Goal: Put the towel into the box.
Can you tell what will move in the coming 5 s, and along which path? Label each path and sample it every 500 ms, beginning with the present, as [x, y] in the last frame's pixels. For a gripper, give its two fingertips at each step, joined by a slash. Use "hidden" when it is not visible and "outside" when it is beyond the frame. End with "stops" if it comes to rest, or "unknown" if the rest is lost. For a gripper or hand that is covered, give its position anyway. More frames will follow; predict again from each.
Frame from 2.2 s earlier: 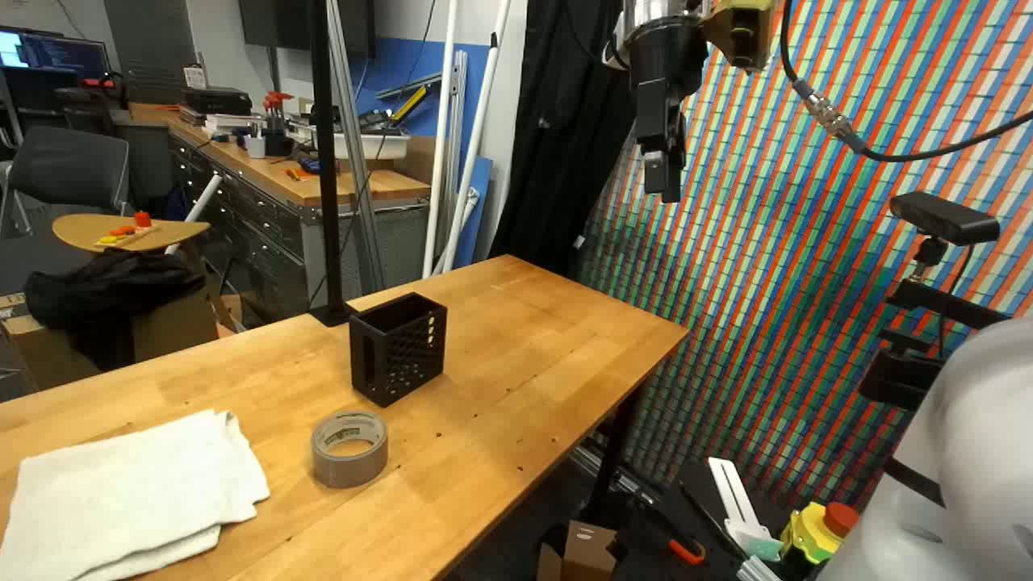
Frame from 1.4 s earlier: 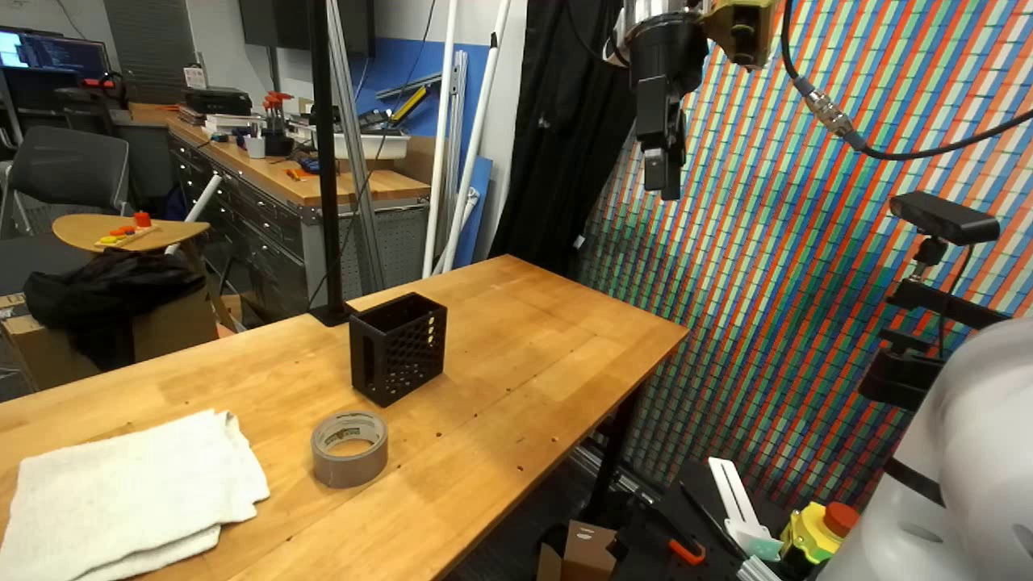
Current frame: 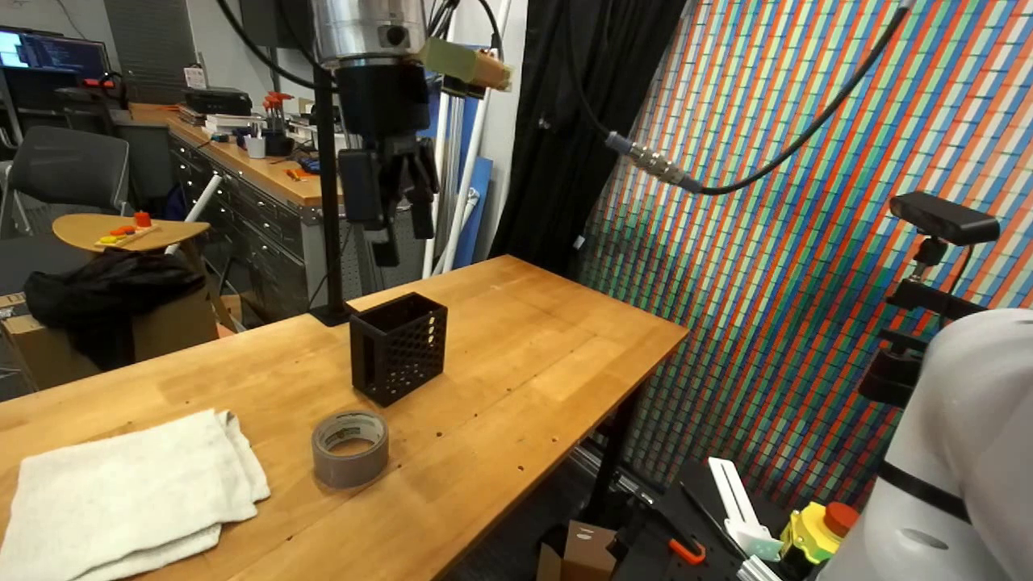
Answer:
white towel: [129, 497] [129, 497] [129, 497] [129, 497] [129, 497] [129, 497] [127, 502] [123, 511] [124, 497] [147, 423] [245, 323]
gripper: [425, 236]/[393, 262] [336, 253]/[302, 286] [258, 278]/[217, 317] [194, 346]/[142, 394] [161, 413]/[104, 470] [157, 463]/[97, 522] [152, 486]/[95, 536] [122, 517]/[102, 533] [113, 510]/[110, 512] [148, 405]/[146, 407] [258, 308]/[256, 309]

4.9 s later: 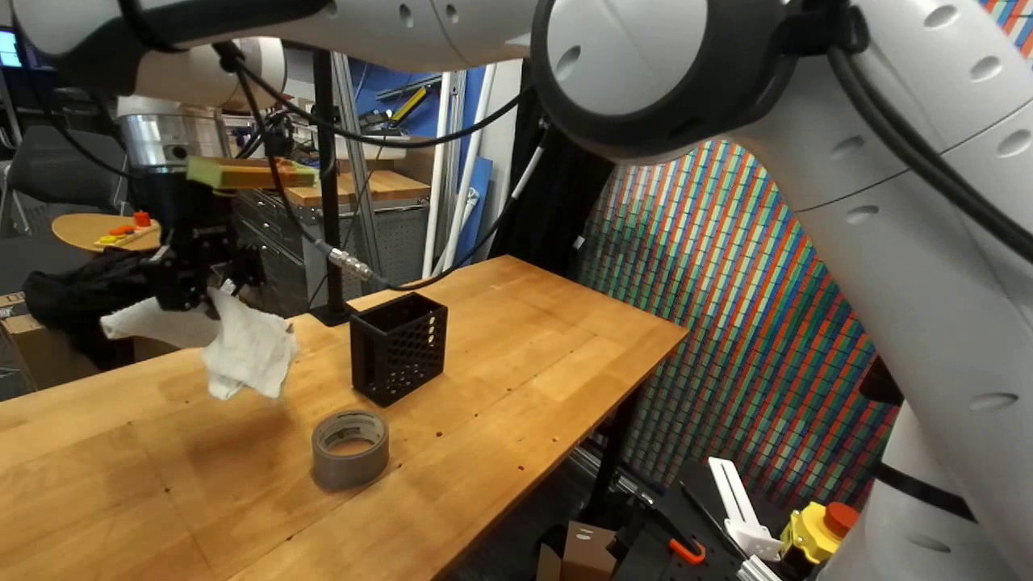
white towel: [216, 336] [319, 291] [364, 277] [401, 282] [412, 294] [403, 311] stops
gripper: [225, 327]/[223, 327] [330, 278]/[329, 279] [372, 263]/[371, 264] [410, 268]/[409, 269] [421, 285]/[420, 286] [404, 305]/[403, 306] [393, 304]/[392, 305] [415, 324]/[413, 325] [400, 337]/[399, 338] [401, 338]/[400, 339] [411, 334]/[403, 341]

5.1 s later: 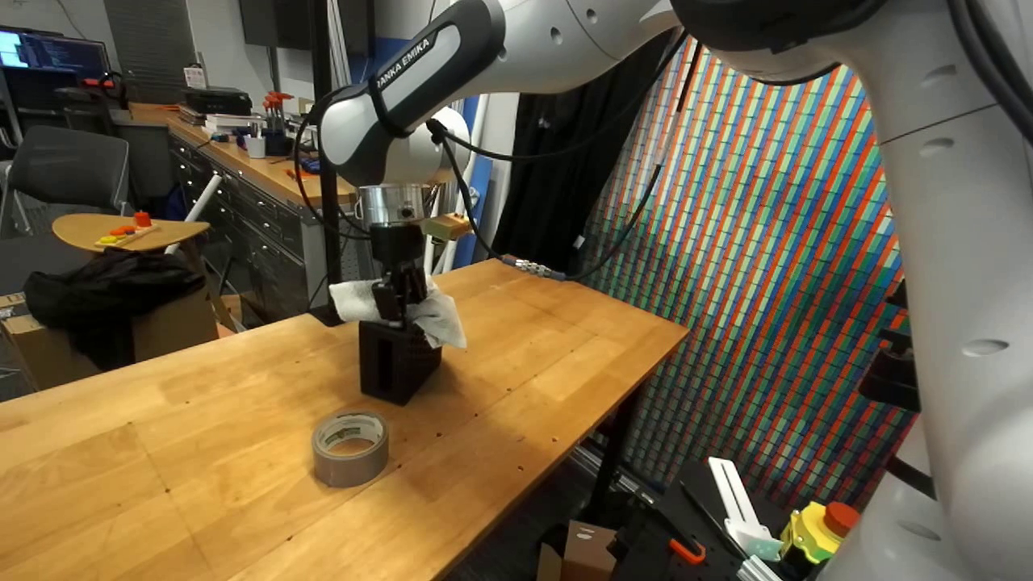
white towel: [402, 310] [403, 309] [404, 308] [405, 307] [405, 307] [405, 309] [409, 317] [412, 325] [415, 332] [419, 329] [423, 326]
gripper: [412, 332]/[403, 340] [422, 306]/[401, 322] [435, 270]/[416, 287] [427, 268]/[419, 275] [410, 284]/[410, 285] [401, 308]/[401, 308] [412, 326]/[411, 327] [415, 357]/[414, 357] [418, 370]/[418, 370] [419, 341]/[419, 341] [425, 301]/[424, 302]

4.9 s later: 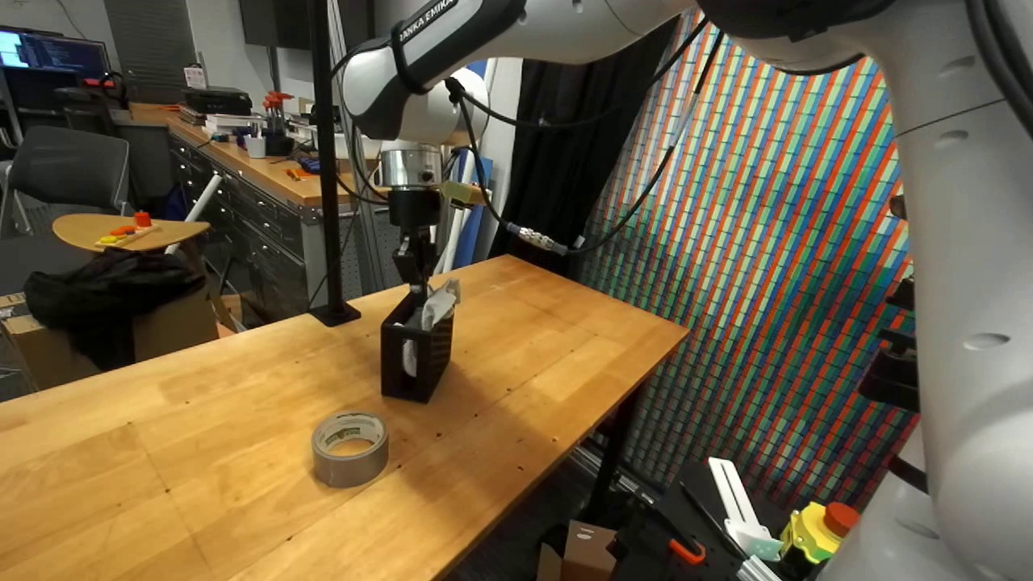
white towel: [423, 326] [422, 327] [422, 327] [421, 328] [420, 331] [418, 334] [417, 339] [417, 344] [418, 348] [421, 347] [426, 341]
gripper: [422, 306]/[422, 306] [456, 278]/[455, 279] [470, 287]/[469, 287] [458, 300]/[457, 300] [437, 300]/[436, 300] [429, 299]/[428, 300] [428, 314]/[427, 314] [425, 337]/[424, 338] [425, 358]/[424, 359] [425, 360]/[424, 360] [433, 334]/[433, 334]

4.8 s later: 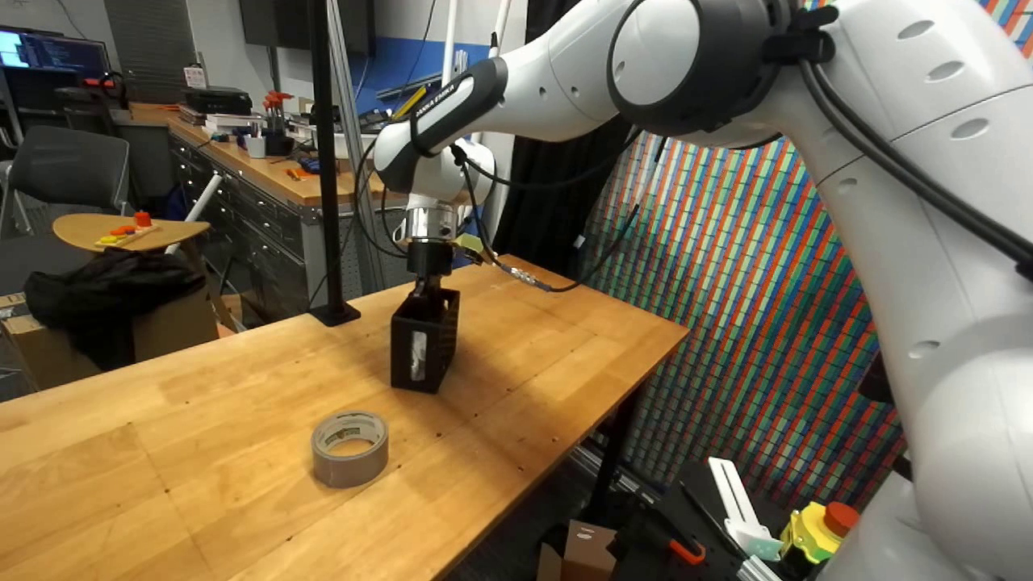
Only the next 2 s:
gripper: [428, 350]/[428, 350] [440, 307]/[440, 307] [471, 277]/[470, 278] [511, 263]/[510, 267] [511, 266]/[510, 270]

